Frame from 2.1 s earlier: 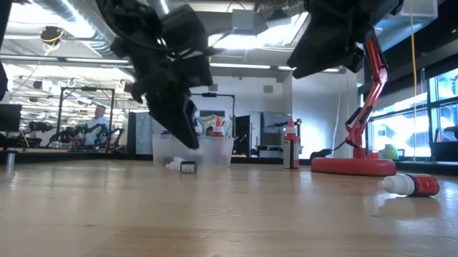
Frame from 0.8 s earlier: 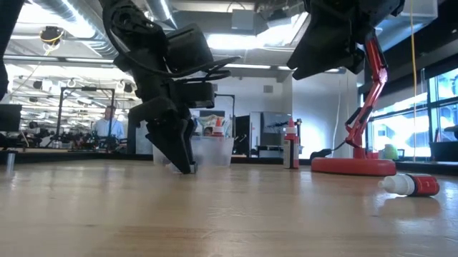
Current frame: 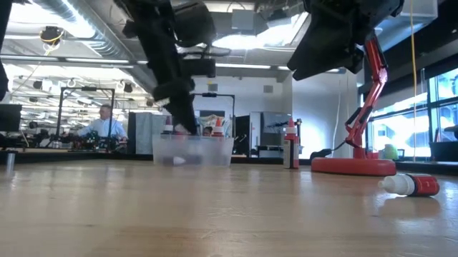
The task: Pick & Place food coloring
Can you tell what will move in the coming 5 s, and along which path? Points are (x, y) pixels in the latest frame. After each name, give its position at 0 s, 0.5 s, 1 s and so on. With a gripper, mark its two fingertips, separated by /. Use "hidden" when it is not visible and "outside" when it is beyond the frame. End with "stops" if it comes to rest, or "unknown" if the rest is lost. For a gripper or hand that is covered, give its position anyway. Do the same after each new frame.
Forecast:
small dropper bottle with dark label: (185, 130) (180, 124) (176, 141) (174, 154) (174, 158) stops
small dropper bottle with red label: (409, 186) (409, 186) (409, 186) (409, 186) (409, 186) (409, 186) (409, 186) (409, 186) (409, 186) (410, 186) (401, 179)
robot's left gripper: (195, 134)/(194, 135) (186, 128)/(187, 129) (177, 145)/(178, 147) (178, 145)/(179, 147) (182, 134)/(183, 137) (203, 75)/(203, 70) outside (253, 8)/outside (253, 14)/outside stops
robot's right gripper: (288, 69)/(293, 79) (286, 70)/(292, 79) (285, 71)/(290, 79) (285, 71)/(291, 79) (286, 70)/(291, 79) (306, 42)/(301, 57) (415, 70)/(388, 83) (435, 168)/(407, 165) (410, 170)/(389, 164) (417, 186)/(394, 178) (418, 199)/(395, 189)

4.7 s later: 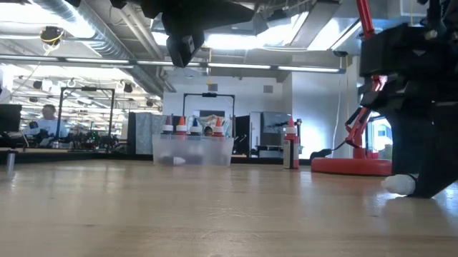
small dropper bottle with red label: (411, 186) (394, 175) (377, 165) (334, 150) (250, 129) (220, 143) (223, 157) (223, 163) stops
robot's left gripper: (253, 14)/outside (252, 13)/outside (253, 13)/outside outside outside outside outside (192, 28)/(190, 23) (197, 49)/(197, 44) (220, 80)/(221, 73) (229, 133)/(229, 135)
robot's right gripper: (419, 199)/(396, 189) (416, 199)/(394, 189) (406, 195)/(396, 190) (286, 112)/(284, 113) (217, 100)/(220, 102) (217, 152)/(220, 152) (219, 158)/(222, 157) (218, 159)/(224, 158) (236, 120)/(241, 122) (288, 90)/(291, 97) (301, 86)/(306, 94)

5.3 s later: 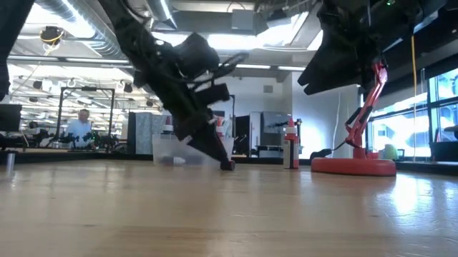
small dropper bottle with red label: (223, 165) (223, 165) (223, 165) (222, 165) (223, 153) (206, 132) (179, 125) (173, 140) (169, 154) stops
robot's left gripper: (226, 156)/(226, 161) (226, 164)/(226, 170) (225, 167)/(224, 172) (224, 169)/(224, 172) (223, 167)/(223, 169) (217, 124)/(218, 125) (179, 131)/(180, 132) (173, 146)/(174, 148) (173, 139)/(175, 145) (211, 78)/(215, 75) (231, 14)/outside
robot's right gripper: (298, 84)/(304, 93) (298, 84)/(304, 93) (298, 84)/(304, 93) (299, 85)/(305, 94) (301, 88)/(307, 96) (303, 90)/(308, 98) (302, 90)/(308, 97) (301, 88)/(307, 96) (304, 88)/(309, 98) (310, 56)/(306, 70) outside/(352, 22)

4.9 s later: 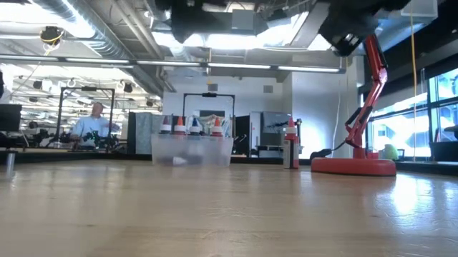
small dropper bottle with blue label: hidden hidden hidden hidden hidden hidden hidden (290, 113) (211, 98) (211, 122) (211, 146)
robot's left gripper: (225, 29)/(225, 10) outside (270, 34)/(276, 10) (271, 36)/(278, 14) (271, 37)/(278, 14) (271, 37)/(278, 14) (266, 38)/(270, 14) (215, 7)/outside (184, 16)/(183, 2) (179, 27)/(177, 16) (178, 28)/(177, 17)
robot's right gripper: (347, 7)/(330, 32) outside outside outside outside outside outside (285, 103)/(284, 105) (207, 89)/(210, 90) (196, 134)/(199, 135) (198, 153)/(203, 154)

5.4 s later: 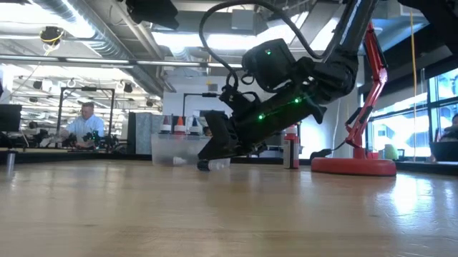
small dropper bottle with blue label: (210, 166) (209, 166) (208, 166) (208, 166) (208, 166) (208, 166) (207, 166) (201, 137) (196, 127) (192, 148) (195, 161)
robot's left gripper: (179, 28)/(177, 17) (179, 27)/(177, 17) (185, 42)/(184, 34) (211, 124)/(207, 124) (210, 164)/(205, 166) (209, 169)/(203, 172) (206, 170)/(203, 171) (198, 137)/(198, 139) (196, 130)/(197, 130) (192, 144)/(193, 145) (192, 143)/(193, 145)
robot's right gripper: (198, 156)/(204, 157) (189, 112)/(200, 120) (296, 80)/(288, 103) (331, 23)/(318, 57) (325, 22)/(316, 56) (325, 24)/(316, 57) (326, 26)/(317, 59) (326, 28)/(317, 60) (323, 30)/(315, 60) stops

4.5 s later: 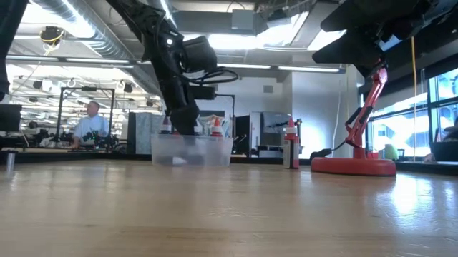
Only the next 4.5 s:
small dropper bottle with blue label: (192, 148) (195, 161) stops
robot's left gripper: (192, 144)/(193, 145) (192, 143)/(193, 145) (200, 115)/(202, 116) (220, 70)/(222, 65) (218, 52)/(217, 45) (218, 52)/(216, 45) (210, 59)/(208, 54) (208, 62)/(204, 56) stops
robot's right gripper: (323, 29)/(315, 59) (323, 29)/(315, 59) (309, 24)/(306, 55) (273, 50)/(284, 68) (266, 69)/(285, 84) (268, 83)/(289, 96) (270, 109)/(293, 120) (273, 118)/(294, 125) (275, 126)/(297, 133) (275, 137)/(296, 142)

